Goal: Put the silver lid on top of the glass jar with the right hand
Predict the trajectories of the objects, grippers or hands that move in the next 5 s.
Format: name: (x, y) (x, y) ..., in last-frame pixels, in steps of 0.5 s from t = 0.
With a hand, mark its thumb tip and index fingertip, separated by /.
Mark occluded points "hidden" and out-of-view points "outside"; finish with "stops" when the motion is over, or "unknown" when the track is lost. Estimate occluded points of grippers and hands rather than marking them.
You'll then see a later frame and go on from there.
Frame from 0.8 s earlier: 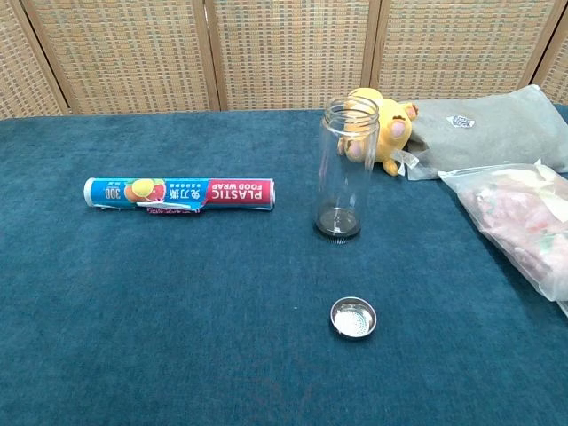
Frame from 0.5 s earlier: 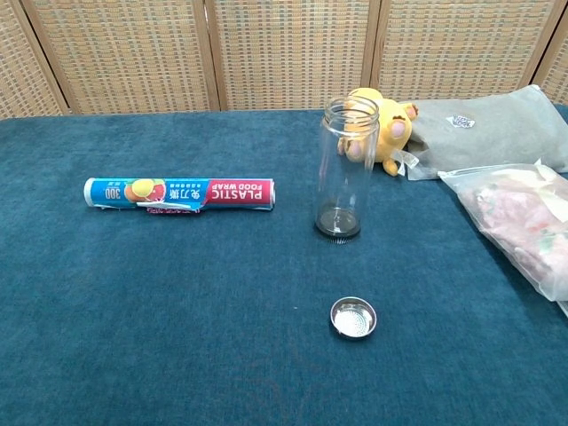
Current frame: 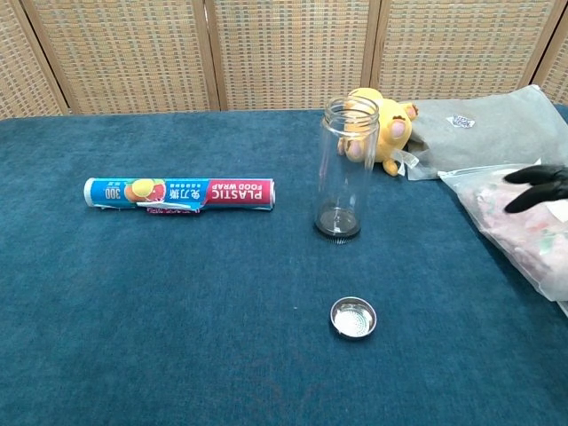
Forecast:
silver metal strainer lid: (353, 318) (353, 318) (353, 318) (353, 318) (353, 318) (353, 318) (352, 319) (398, 307) (467, 281) (427, 165) (384, 78)
silver and black robot hand: (566, 288)/(505, 210) (459, 327)/(401, 264) (403, 327)/(364, 281) (371, 326)/(346, 293) (360, 323)/(344, 300) (360, 322)/(350, 305) (354, 313)/(353, 307) (399, 299)/(400, 294) (467, 271)/(469, 266) (428, 152)/(429, 147) (385, 63)/(386, 57)

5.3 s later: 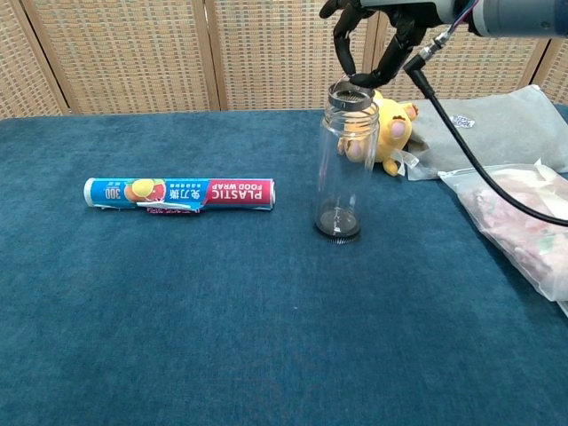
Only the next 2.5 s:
silver metal strainer lid: (351, 95) (357, 99) (355, 103) (351, 115) stops
silver and black robot hand: (351, 80)/(351, 75) (354, 84)/(356, 81) (356, 88)/(358, 83) (367, 105)/(328, 49) (408, 95)/(361, 10) (459, 79)/(422, 0)

